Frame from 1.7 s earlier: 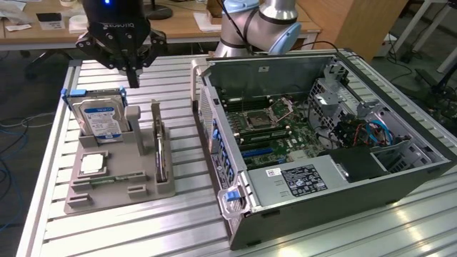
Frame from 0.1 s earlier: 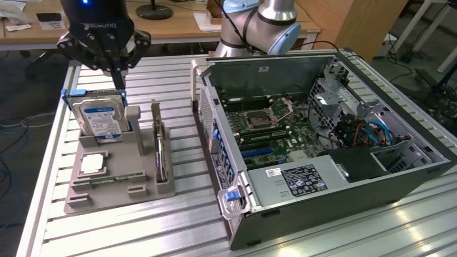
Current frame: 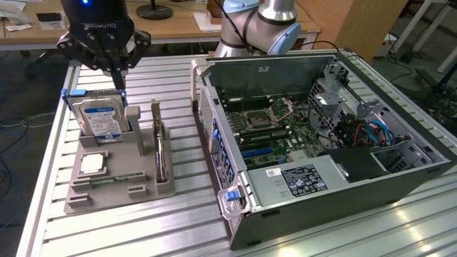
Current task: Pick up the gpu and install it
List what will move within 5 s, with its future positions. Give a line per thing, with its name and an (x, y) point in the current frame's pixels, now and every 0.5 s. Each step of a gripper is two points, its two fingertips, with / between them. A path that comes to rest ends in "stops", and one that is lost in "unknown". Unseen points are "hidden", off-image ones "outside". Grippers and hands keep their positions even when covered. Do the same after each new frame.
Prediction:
gripper: (120, 87)/(120, 87) (115, 87)/(115, 87) (110, 87)/(110, 87) (106, 88)/(105, 88) (102, 88)/(101, 88) (102, 88)/(101, 88) (110, 89)/(110, 89) (120, 90)/(120, 90) (129, 90)/(129, 90) (137, 91)/(136, 91) (140, 92)/(140, 92)

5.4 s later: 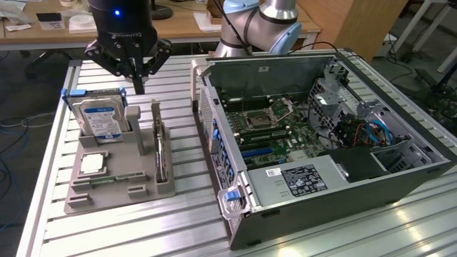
gripper: (140, 92)/(140, 92) (140, 92)/(140, 92) (141, 92)/(140, 92) (146, 91)/(134, 92) (152, 90)/(127, 92) (156, 91)/(124, 93) (155, 93)/(123, 96) (156, 99)/(123, 102) (160, 104)/(128, 107) (163, 107)/(132, 110) (165, 111)/(134, 114)

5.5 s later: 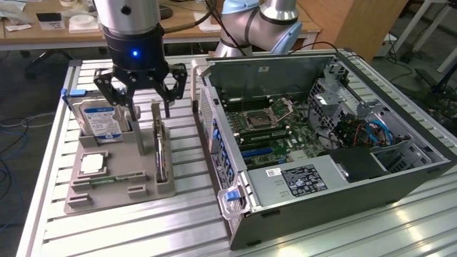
gripper: (166, 116)/(136, 119) (167, 120)/(137, 123) (168, 123)/(138, 126) (168, 126)/(139, 129) (169, 129)/(140, 133) (169, 132)/(141, 136) (170, 137)/(142, 140) (170, 140)/(143, 143) (171, 143)/(144, 146) (171, 146)/(145, 149) (172, 148)/(145, 151)

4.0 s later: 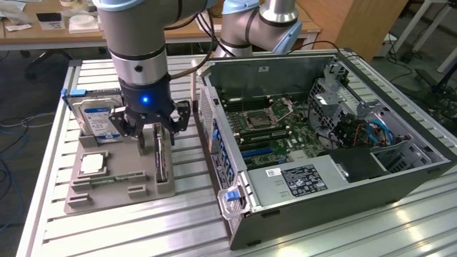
gripper: (171, 143)/(144, 146) (171, 146)/(145, 149) (172, 148)/(145, 151) (172, 150)/(146, 152) (172, 152)/(146, 155) (172, 155)/(147, 157) (172, 155)/(147, 157) (172, 155)/(147, 158) (169, 157)/(151, 159) stops

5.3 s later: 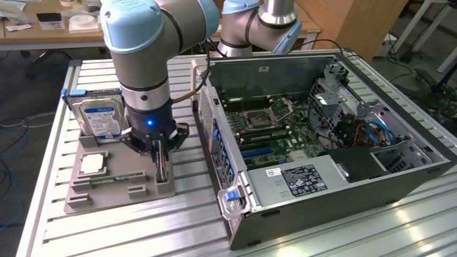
graphics card: (160, 148) (160, 148) (160, 148) (160, 148) (159, 147) (159, 145) (158, 143) (157, 139) (156, 134) (155, 128) (155, 125)
gripper: (167, 158)/(153, 160) (166, 159)/(155, 160) (165, 159)/(156, 160) (165, 159)/(156, 160) (165, 159)/(156, 160) (164, 156)/(156, 157) (164, 152)/(155, 153) (163, 148)/(154, 149) (163, 144)/(154, 145) (162, 138)/(152, 138) (161, 135)/(152, 136)

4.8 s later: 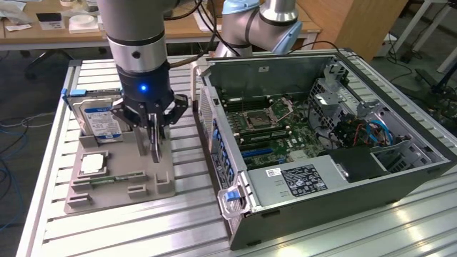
graphics card: (155, 126) (154, 123) (153, 120) (153, 116) (152, 114) (152, 111) (151, 109) (151, 105) (150, 100) (150, 96) (149, 92)
gripper: (162, 136)/(152, 137) (161, 133)/(152, 134) (161, 129)/(151, 130) (160, 126)/(150, 127) (160, 123)/(150, 124) (159, 120)/(150, 121) (159, 117)/(149, 118) (158, 114)/(148, 114) (158, 110)/(148, 111) (157, 106)/(147, 107) (157, 102)/(146, 103)

